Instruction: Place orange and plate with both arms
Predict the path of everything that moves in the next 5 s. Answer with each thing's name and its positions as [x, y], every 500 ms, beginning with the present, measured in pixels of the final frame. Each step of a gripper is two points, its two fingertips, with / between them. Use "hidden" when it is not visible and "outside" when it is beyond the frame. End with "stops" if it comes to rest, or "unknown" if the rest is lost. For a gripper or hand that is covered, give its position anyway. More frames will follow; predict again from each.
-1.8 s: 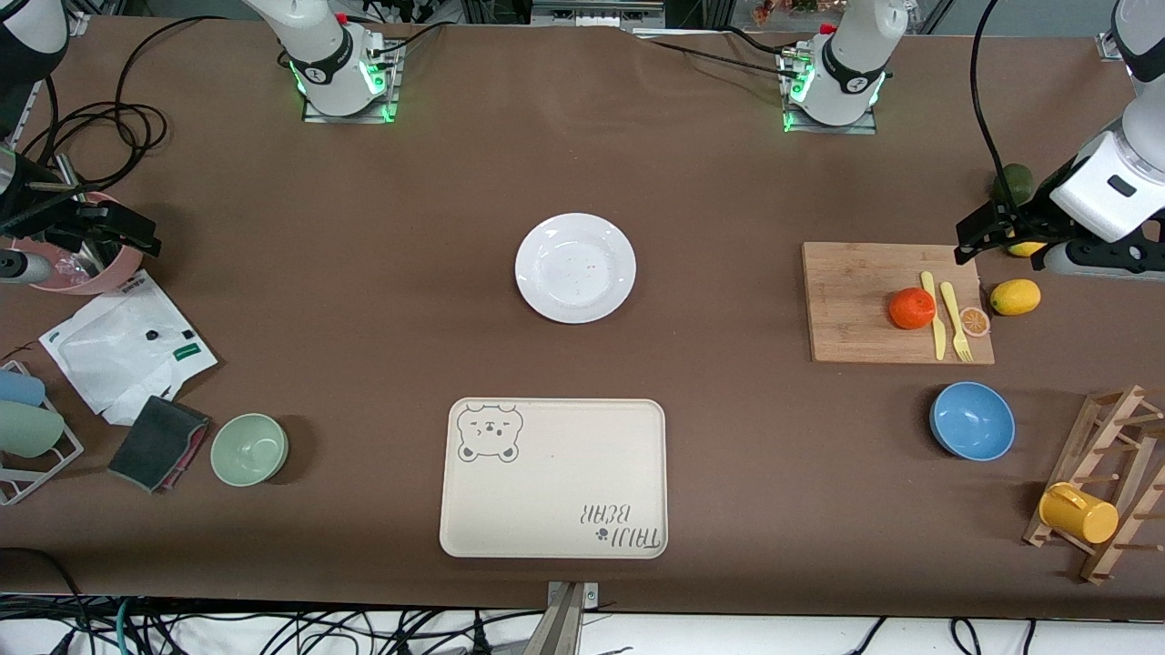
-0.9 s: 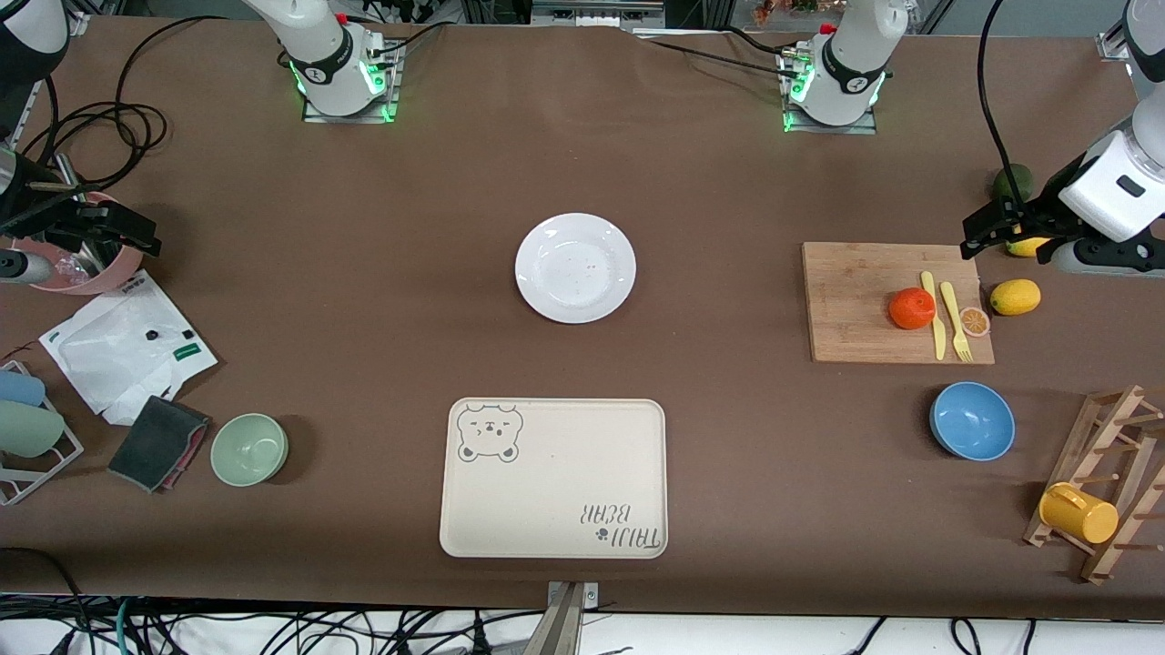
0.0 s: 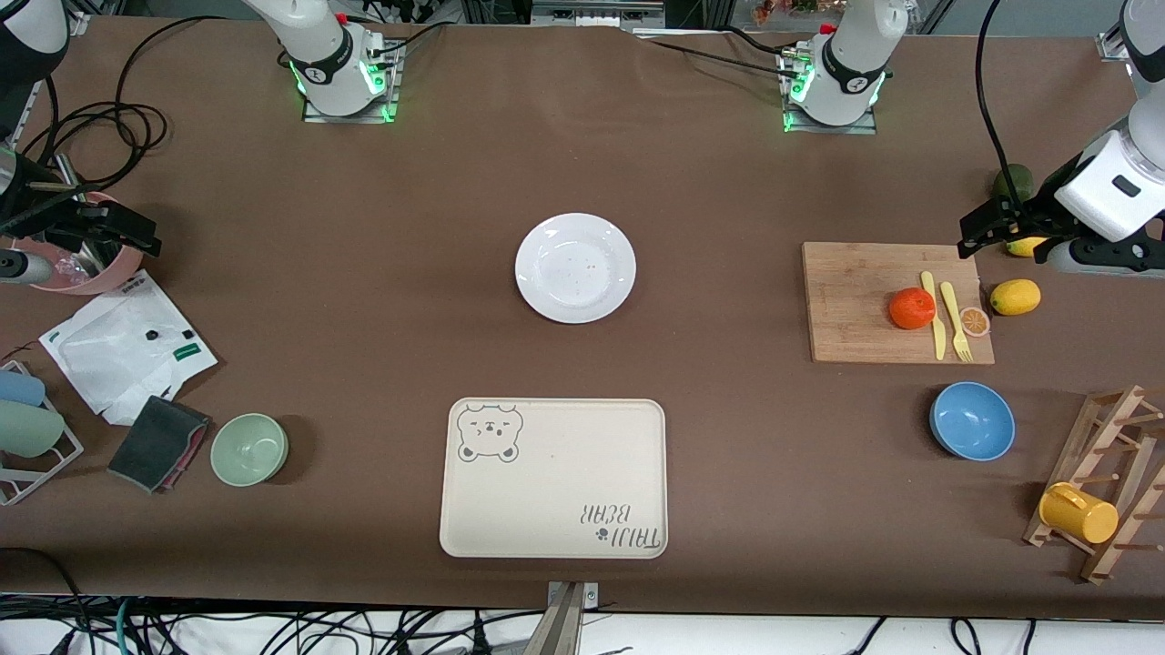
robot's left gripper: [963, 251]/[1032, 256] [962, 250]/[1031, 254] [960, 250]/[1029, 254] [955, 257]/[1022, 261] [957, 264]/[1023, 266] [953, 294]/[1012, 293] [920, 323]/[971, 320] [905, 318]/[953, 316] [896, 313]/[944, 312] [895, 311]/[942, 310] [892, 305]/[934, 304]

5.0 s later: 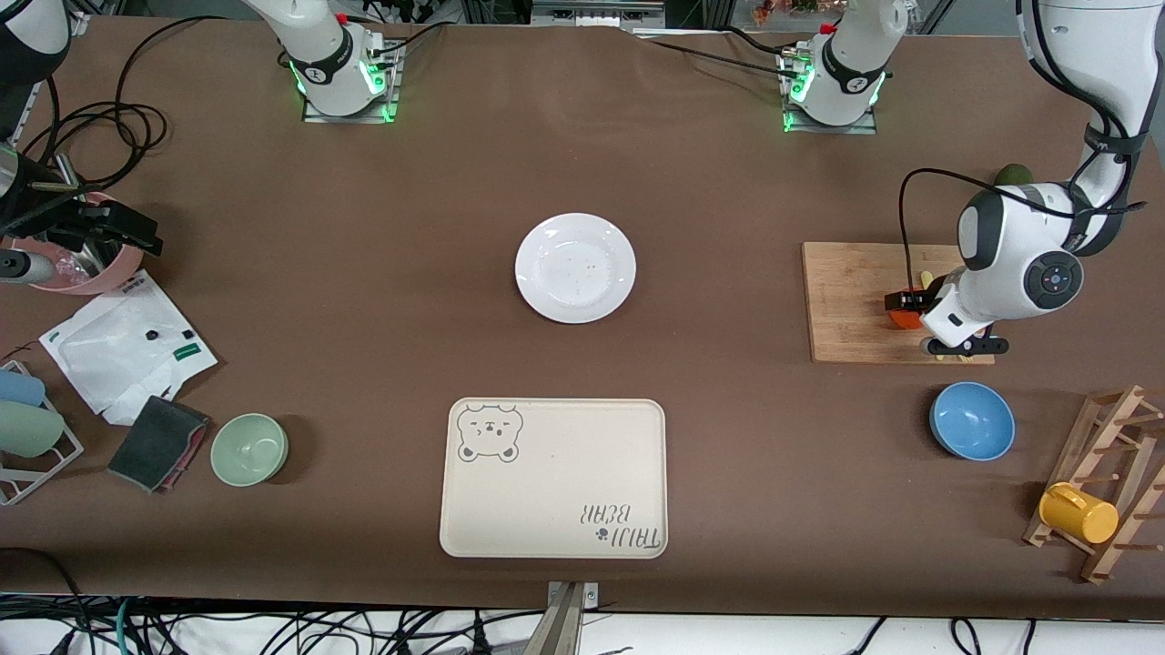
orange fruit: [910, 309] [904, 324] [898, 338] [828, 342] hidden [633, 281] [609, 276] [585, 270] [573, 267] stops
robot's left gripper: [891, 304]/[934, 303] [894, 307]/[932, 306] [884, 329]/[926, 333] [793, 333]/[837, 339] [667, 301]/[709, 295] [595, 278]/[633, 266] [560, 268]/[594, 254] [551, 270]/[590, 253] [561, 271]/[605, 250] [665, 274]/[719, 258] [806, 307]/[865, 297]
robot's right gripper: [85, 245]/[156, 249] [85, 245]/[156, 249] [85, 245]/[156, 249] [85, 245]/[156, 249] [85, 245]/[156, 249] [85, 245]/[156, 249] [85, 245]/[156, 249] [85, 245]/[156, 248] [97, 244]/[167, 246] [224, 275]/[281, 263] [344, 291]/[387, 290]

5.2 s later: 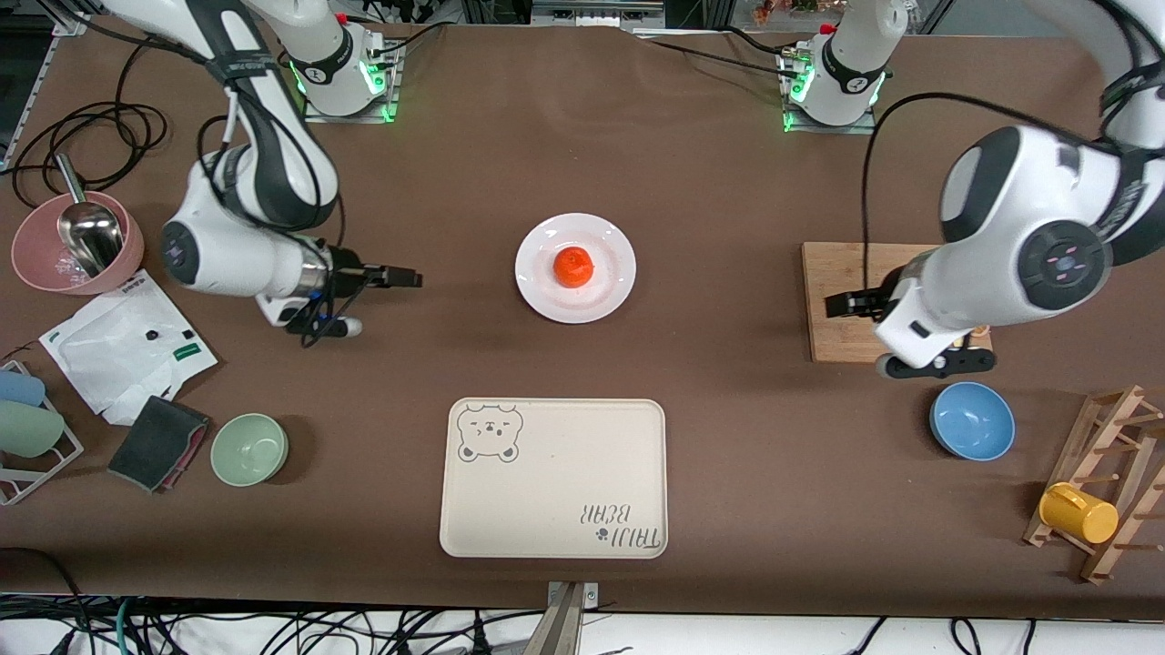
orange fruit: [573, 267] [573, 267] [573, 267] [573, 267] [573, 267] [573, 267] [577, 267] [577, 272] [579, 279] [573, 309] [558, 362]
white plate: [575, 267] [575, 267] [575, 267] [575, 267] [575, 267] [575, 267] [578, 269] [579, 272] [580, 283] [576, 311] [562, 366]
robot's left gripper: [838, 307]/[899, 302] [926, 286]/[996, 295] [919, 276]/[987, 286] [929, 263]/[997, 272] stops
robot's right gripper: [377, 280]/[417, 281] [452, 258]/[485, 263] [479, 262]/[507, 262] [488, 266]/[516, 256] [499, 271]/[526, 260] [520, 273]/[534, 267] [529, 271]/[531, 270] [528, 273]/[530, 272] [530, 279]/[531, 279] [527, 303]/[528, 303] [505, 351]/[506, 351]

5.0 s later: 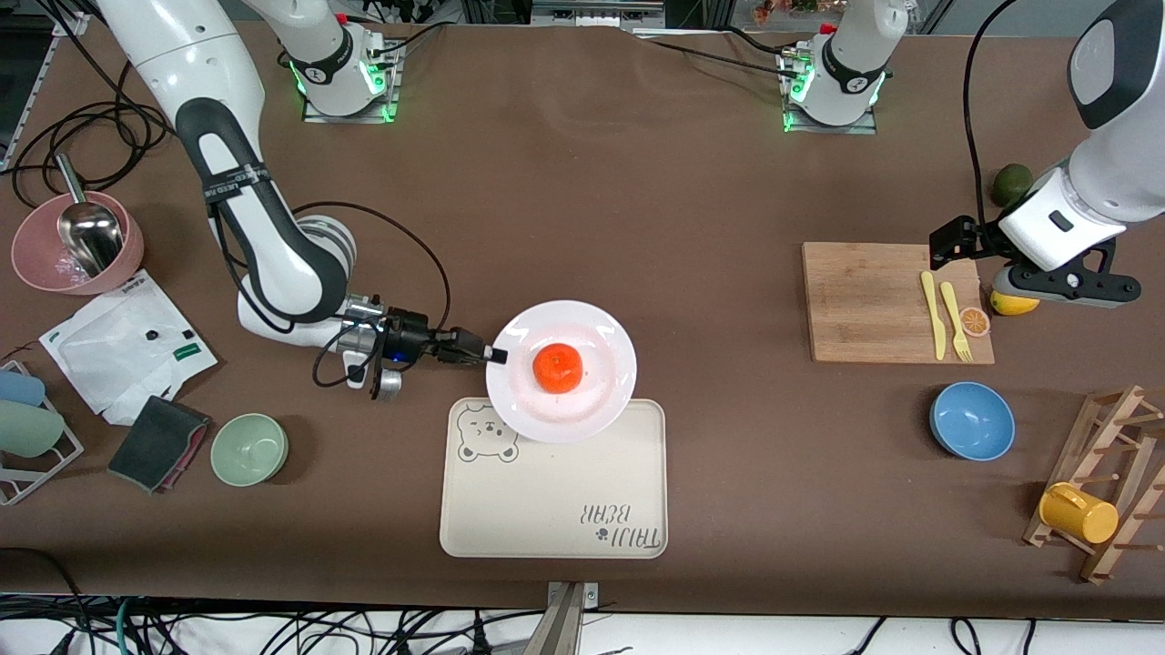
orange fruit: [557, 368] [543, 422] [535, 459] [541, 475] [548, 475] stops
white plate: [561, 371] [547, 424] [539, 462] [543, 479] stops
robot's right gripper: [505, 356]/[506, 355] [494, 405]/[495, 405] [488, 437]/[489, 437] [495, 452]/[496, 452] [503, 452]/[504, 452] [505, 450]/[507, 450] [499, 447]/[509, 445] [483, 449]/[505, 439] [481, 453]/[504, 442] [478, 440]/[506, 421] [442, 402]/[477, 379]

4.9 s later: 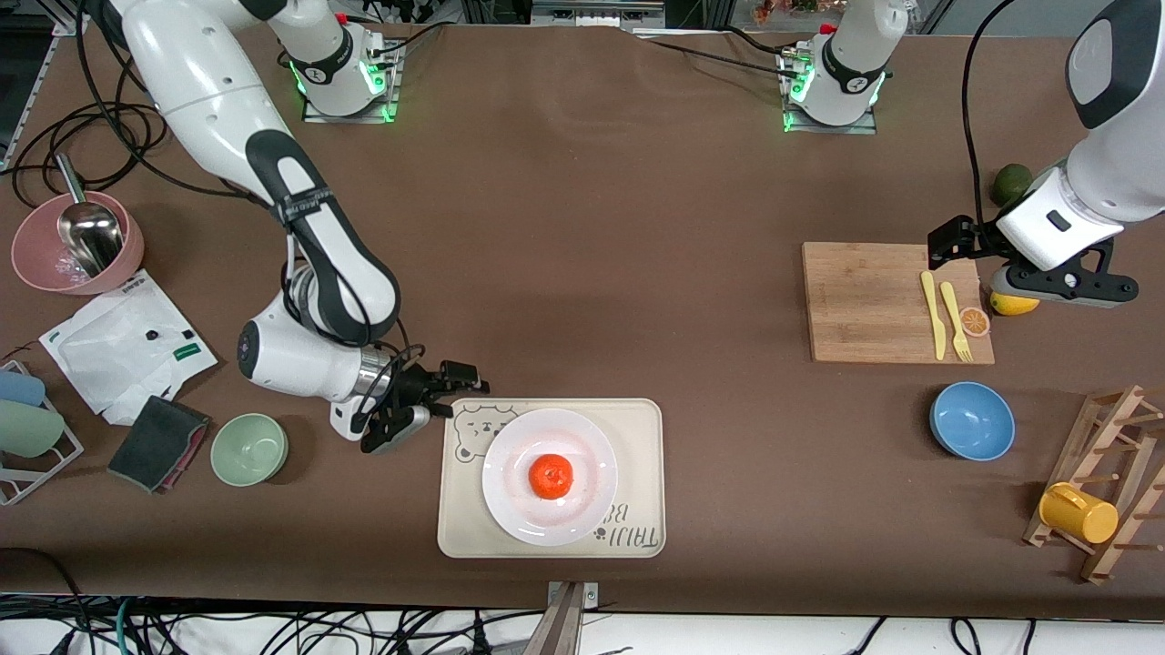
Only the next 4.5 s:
robot's right gripper: [452, 412]/[485, 389] [386, 366]/[427, 342] [318, 315]/[370, 299] [261, 273]/[322, 264] [166, 214]/[230, 214] [94, 196]/[166, 199] [88, 196]/[159, 197] stops

